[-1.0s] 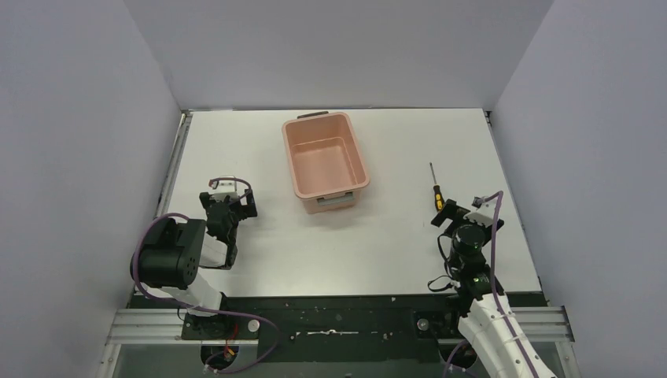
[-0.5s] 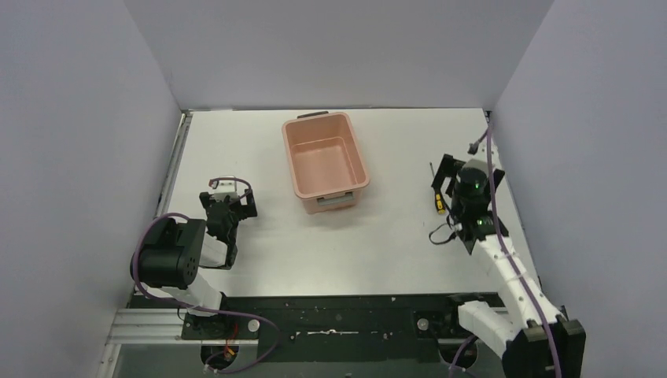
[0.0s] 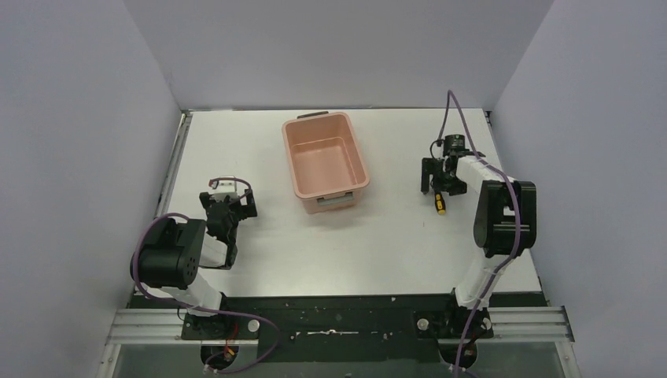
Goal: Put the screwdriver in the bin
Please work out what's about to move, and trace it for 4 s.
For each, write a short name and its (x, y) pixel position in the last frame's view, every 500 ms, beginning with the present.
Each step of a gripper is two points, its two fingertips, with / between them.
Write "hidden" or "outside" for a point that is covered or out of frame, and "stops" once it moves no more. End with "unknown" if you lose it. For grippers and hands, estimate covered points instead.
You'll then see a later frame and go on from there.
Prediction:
black and yellow screwdriver: (436, 189) (443, 177) (429, 118) (328, 124) hidden hidden (322, 174) stops
right gripper: (425, 188)/(459, 189) (440, 180)/(448, 179) (427, 122)/(435, 122) (327, 134)/(335, 132) (318, 180)/(327, 177) (314, 177)/(338, 171) (327, 148)/(370, 140) (377, 137)/(429, 133) (416, 189)/(467, 192)

